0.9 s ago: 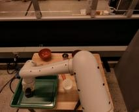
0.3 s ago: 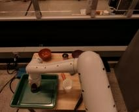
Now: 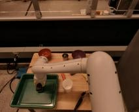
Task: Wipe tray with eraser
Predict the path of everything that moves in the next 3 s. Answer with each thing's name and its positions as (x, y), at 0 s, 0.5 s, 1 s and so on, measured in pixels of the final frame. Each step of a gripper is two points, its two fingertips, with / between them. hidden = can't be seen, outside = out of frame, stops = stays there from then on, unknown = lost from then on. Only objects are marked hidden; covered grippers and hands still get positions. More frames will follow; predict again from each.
black eraser: (40, 89) (44, 92) (46, 95) (39, 95) (33, 95) (32, 93) (39, 91)
robot's right gripper: (39, 86)/(38, 86) (45, 88)/(44, 88) (45, 92)/(44, 92) (39, 96)/(38, 96) (29, 96)/(28, 96) (30, 89)/(29, 89) (38, 88)/(37, 88)

